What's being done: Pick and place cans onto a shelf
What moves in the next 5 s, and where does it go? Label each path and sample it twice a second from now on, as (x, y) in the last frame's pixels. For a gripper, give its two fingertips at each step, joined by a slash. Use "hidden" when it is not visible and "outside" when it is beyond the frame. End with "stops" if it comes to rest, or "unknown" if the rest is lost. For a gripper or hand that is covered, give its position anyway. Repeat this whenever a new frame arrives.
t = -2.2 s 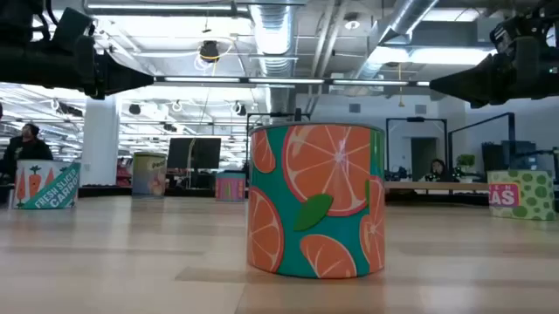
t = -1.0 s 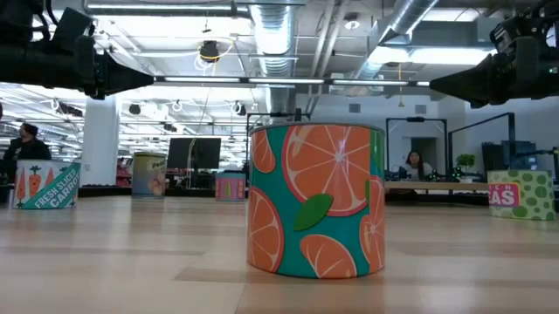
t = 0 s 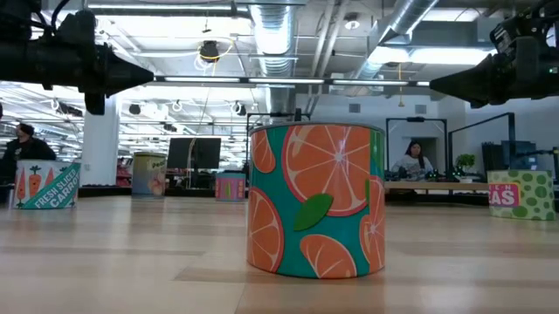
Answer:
small pink can: (231, 187) (231, 187) (231, 187) (231, 187) (231, 187) (229, 177) (227, 165) (248, 122) (302, 77) (341, 95) hidden
robot's left gripper: (153, 78)/(153, 78) (155, 79)/(155, 79) (185, 88)/(185, 88) (237, 95)/(237, 95) (231, 158)/(231, 158) (228, 175)/(230, 181) (229, 179)/(229, 179) (238, 95)/(238, 95) (306, 51)/(306, 51) (347, 95)/(347, 95) (344, 133)/(344, 133)

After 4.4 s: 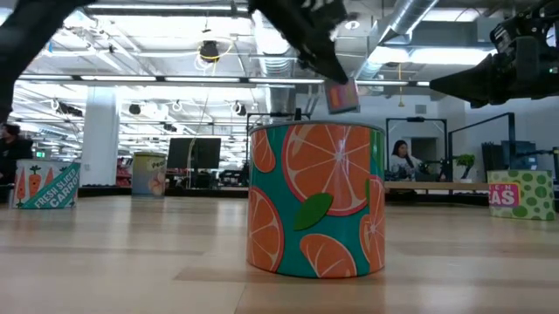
robot's left gripper: (344, 84)/(344, 84) (345, 130)/(346, 130) (346, 142)/(346, 142) (346, 144)/(346, 144) (347, 145)/(347, 145) (347, 145)/(348, 145) (354, 144)/(354, 144) (356, 156)/(356, 156) (354, 157)/(356, 157) (351, 147)/(354, 148) (347, 95)/(348, 95)

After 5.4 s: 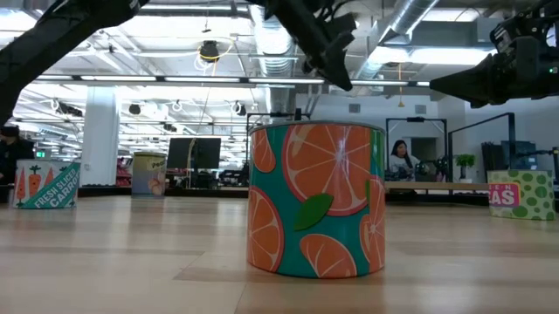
robot's left gripper: (350, 90)/(350, 90) (330, 77)/(330, 77) (273, 76)/(273, 76) (240, 81)/(240, 81) (233, 82)/(233, 82) (234, 81)/(234, 81) (234, 80)/(234, 80) (235, 79)/(235, 79) (234, 85)/(234, 85) stops
robot's right gripper: (431, 87)/(430, 88) (431, 87)/(430, 88) (431, 87)/(430, 88) (431, 87)/(430, 88) (431, 87)/(430, 88) (431, 75)/(430, 76) (425, 80)/(425, 80) (417, 99)/(417, 99) (354, 99)/(354, 99) (312, 114)/(308, 115) (307, 149)/(301, 146)

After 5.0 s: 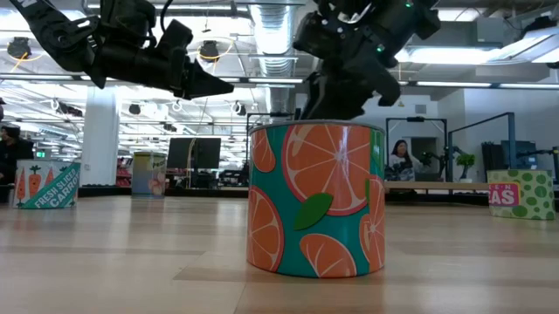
red and yellow can: hidden hidden (367, 120) (395, 137) (390, 151) (390, 151) (389, 153) stops
robot's left gripper: (233, 89)/(233, 89) (233, 91)/(233, 91) (232, 95)/(232, 95) (232, 94)/(232, 94) (232, 94)/(232, 94) (232, 94)/(232, 94) (232, 94)/(232, 94) (232, 95)/(232, 95) (232, 94)/(232, 94) (232, 94)/(232, 94) (230, 100)/(230, 100)
robot's right gripper: (307, 149)/(301, 146) (302, 132)/(301, 132) (365, 90)/(365, 90) (378, 114)/(378, 114) (374, 128)/(374, 128) (374, 128)/(375, 128) (373, 129)/(375, 128) (374, 130)/(378, 129) (378, 123)/(379, 122) (352, 96)/(352, 96) (362, 80)/(362, 80)

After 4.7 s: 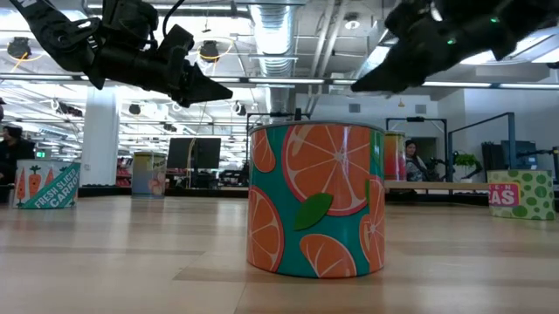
peach can: (148, 175) (148, 175) (148, 175) (148, 175) (148, 175) (149, 175) (151, 175) (154, 175) (162, 174) (201, 160) (249, 140)
robot's left gripper: (232, 95)/(232, 95) (232, 106)/(232, 106) (213, 122)/(214, 122) (180, 130)/(183, 131) (164, 138)/(164, 138) (156, 137)/(160, 140) (158, 157)/(161, 161) (158, 160)/(158, 160) (163, 149)/(163, 149) (193, 138)/(193, 138) (266, 92)/(266, 92)
robot's right gripper: (353, 85)/(353, 85) (370, 74)/(370, 74) (382, 57)/(382, 58) stops

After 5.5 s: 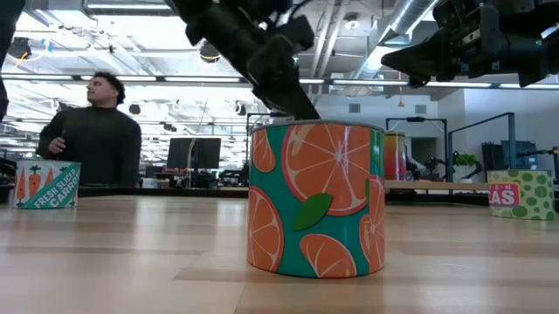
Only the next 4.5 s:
peach can: hidden hidden hidden hidden hidden hidden hidden (403, 136) (439, 139) (442, 148)
robot's left gripper: (317, 122)/(317, 122) (332, 123)/(332, 123) (326, 102)/(326, 102) (271, 87)/(271, 87) (244, 114)/(244, 114) (242, 119)/(242, 119) (242, 120)/(242, 120) (241, 125)/(241, 125) stops
robot's right gripper: (383, 58)/(383, 58) (383, 61)/(383, 61) (384, 62)/(383, 62) (374, 53)/(373, 54) (348, 85)/(345, 89) (346, 136)/(343, 134) (341, 147)/(340, 146) (376, 106)/(376, 106) (436, 110)/(436, 110) (424, 122)/(424, 122)

